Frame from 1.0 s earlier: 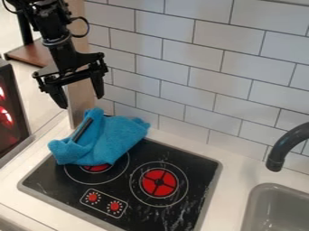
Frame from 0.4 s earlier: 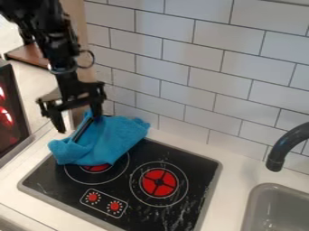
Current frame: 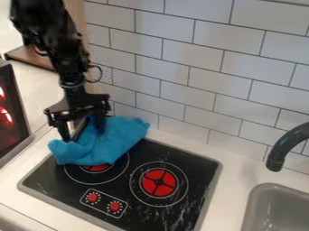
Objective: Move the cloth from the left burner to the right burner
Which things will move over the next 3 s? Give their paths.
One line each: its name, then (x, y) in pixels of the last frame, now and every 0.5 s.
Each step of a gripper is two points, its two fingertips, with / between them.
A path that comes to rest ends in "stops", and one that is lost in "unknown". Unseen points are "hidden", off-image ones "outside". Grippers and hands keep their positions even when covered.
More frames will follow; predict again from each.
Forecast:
blue cloth: (100, 139) (102, 140) (111, 145) (125, 155) (139, 166) (151, 174) (151, 172)
black utensil handle: (83, 130) (86, 132) (96, 137) (109, 145) (123, 154) (133, 160) (132, 160)
black robot gripper: (67, 141)/(100, 130) (72, 150)/(103, 141) (82, 155)/(113, 147) (95, 162)/(128, 154) (108, 170)/(143, 162) (118, 172)/(154, 163) (115, 153)/(151, 139)

